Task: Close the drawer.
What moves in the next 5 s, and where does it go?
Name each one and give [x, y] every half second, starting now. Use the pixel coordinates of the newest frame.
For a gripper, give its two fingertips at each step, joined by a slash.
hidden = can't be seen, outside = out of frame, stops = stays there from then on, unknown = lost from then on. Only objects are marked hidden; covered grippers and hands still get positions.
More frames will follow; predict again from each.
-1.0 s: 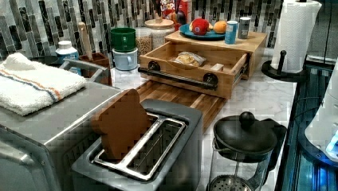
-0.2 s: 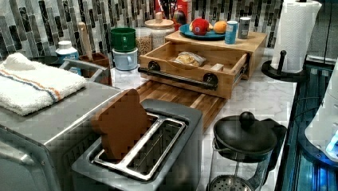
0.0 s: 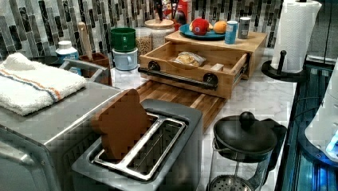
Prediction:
wooden drawer with black handle: [194, 68] [194, 68] [194, 68] [194, 68] [194, 68] [194, 67] [198, 65] [203, 60] [209, 55] [210, 53] [212, 52]
black robot gripper: [160, 19]/[173, 20] [141, 30]/[166, 30] [145, 60]/[171, 57] [155, 74]/[166, 69] [163, 86]/[165, 80] [170, 93]/[172, 87] [183, 88]/[184, 83] [187, 80]/[188, 75] [192, 71]/[193, 66] [194, 68]/[195, 64] [195, 65]/[196, 62]

